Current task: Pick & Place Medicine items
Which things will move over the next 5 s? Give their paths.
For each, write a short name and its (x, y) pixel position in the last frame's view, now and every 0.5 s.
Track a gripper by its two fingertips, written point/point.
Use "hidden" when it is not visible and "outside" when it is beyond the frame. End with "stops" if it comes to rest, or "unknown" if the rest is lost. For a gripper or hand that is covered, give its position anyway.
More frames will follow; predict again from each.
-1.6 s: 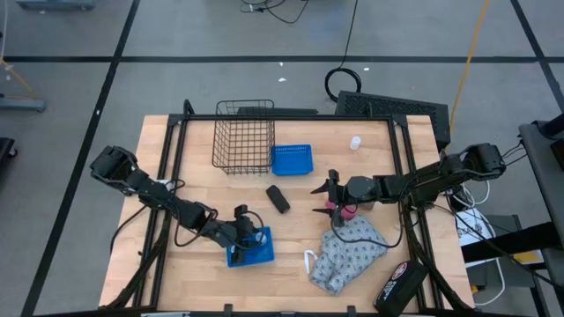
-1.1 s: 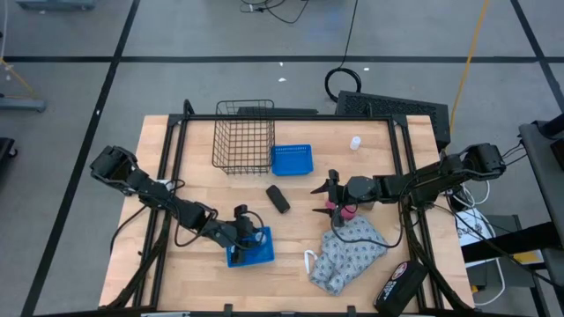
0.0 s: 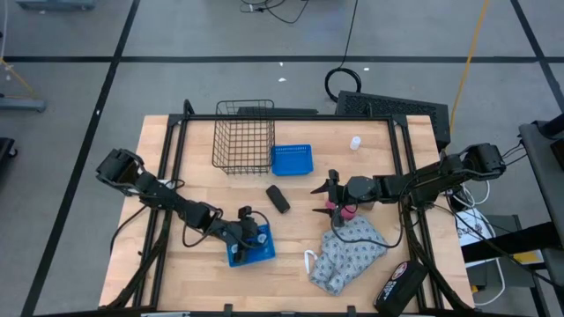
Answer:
robot's left gripper: (264, 236)/(263, 244) (264, 235)/(263, 246) (264, 234)/(263, 246) (265, 235)/(264, 247) (265, 235)/(264, 247) (267, 235)/(266, 248) (264, 227)/(263, 240) (248, 205)/(247, 218) (232, 180)/(235, 192) (230, 171)/(235, 182) (231, 169)/(237, 180)
robot's right gripper: (312, 209)/(311, 193) (312, 209)/(311, 193) (312, 209)/(311, 193) (312, 209)/(311, 193) (312, 209)/(310, 193) (312, 209)/(311, 193) (312, 209)/(311, 193) (312, 209)/(311, 194) (323, 201)/(325, 186) (360, 206)/(365, 193) (360, 207)/(366, 194)

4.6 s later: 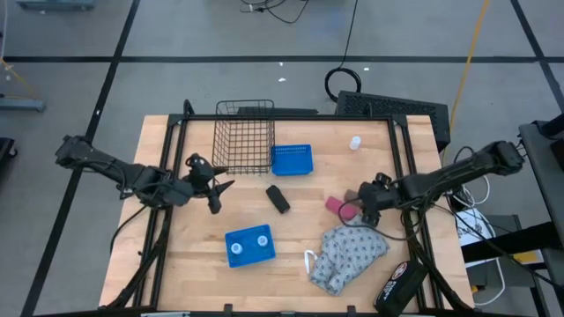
brown bandage roll: (359, 200) (357, 200) (348, 195) (335, 189) (322, 183) (311, 179) (308, 175) (298, 160) (291, 153) (295, 153) (296, 152)
robot's left gripper: (230, 169)/(235, 180) (231, 169)/(237, 180) (242, 172)/(248, 183) (278, 175)/(281, 186) (300, 171)/(307, 186) (301, 170)/(307, 181) (301, 171)/(301, 172) (285, 155)/(285, 156) (282, 153)/(283, 154) (290, 153)/(291, 153) (289, 152)/(292, 154)
robot's right gripper: (361, 207)/(365, 194) (360, 206)/(365, 195) (349, 199)/(351, 195) (321, 192)/(322, 188) (310, 185)/(311, 181) (311, 178)/(312, 174) (312, 178)/(315, 172) (320, 177)/(324, 167) stops

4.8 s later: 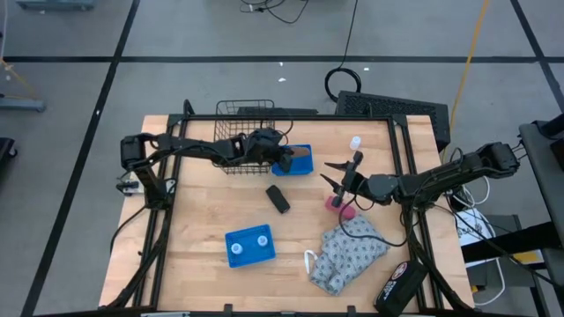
brown bandage roll: (296, 152) (296, 152) (295, 158) (291, 161) stops
robot's left gripper: (290, 152)/(291, 153) (289, 153)/(292, 156) (288, 153)/(294, 157) (289, 154)/(296, 159) (289, 145)/(294, 152) (262, 147)/(268, 157) (243, 158)/(247, 167) stops
robot's right gripper: (320, 173)/(325, 164) (320, 173)/(325, 164) (320, 173)/(325, 164) (320, 173)/(325, 164) (320, 173)/(325, 164) (320, 174)/(325, 165) (321, 174)/(325, 165) (321, 174)/(325, 165) (321, 174)/(325, 165) (338, 162)/(345, 154) (348, 156)/(361, 149)

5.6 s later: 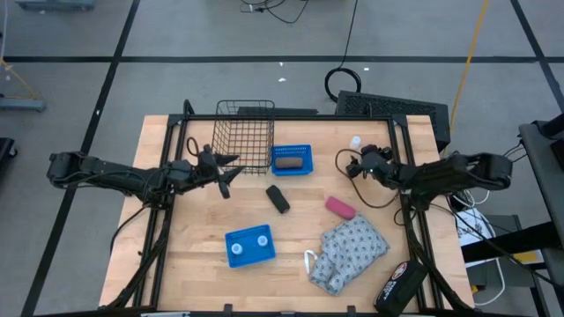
small white medicine bottle: (355, 143) (354, 142) (352, 142) (351, 142) (352, 142) (352, 141) (352, 141) (350, 142) (346, 144) (337, 148) (328, 165)
robot's right gripper: (351, 155)/(363, 149) (348, 151)/(360, 147) (342, 149)/(354, 144) (345, 147)/(351, 144) (343, 148)/(353, 143) (345, 142)/(356, 138) (346, 142)/(352, 139) (343, 143)/(349, 140) (339, 146)/(344, 142) (330, 143)/(334, 138) (320, 179)/(320, 172)

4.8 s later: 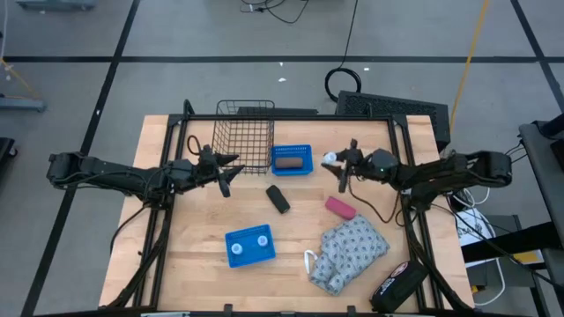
small white medicine bottle: (330, 158) (327, 176) (323, 193) (318, 203) (307, 204) (300, 205) (302, 203) (303, 203) (299, 207) (288, 218) (282, 223)
robot's left gripper: (241, 156)/(245, 165) (241, 157)/(245, 164) (237, 152)/(242, 157) (257, 167)/(259, 173) (285, 191)/(289, 205) (301, 195)/(303, 213) (304, 194)/(305, 210) (305, 198)/(306, 209) (302, 195)/(303, 202) (286, 203)/(286, 204) (284, 202)/(284, 202)
robot's right gripper: (321, 162)/(323, 156) (327, 207)/(323, 200) (318, 209)/(317, 201) (314, 211)/(313, 203) (304, 209)/(303, 202) (300, 211)/(299, 203) (300, 211)/(299, 203) (300, 213)/(299, 205) (299, 212)/(298, 203) (304, 209)/(303, 199) (294, 220)/(292, 206)

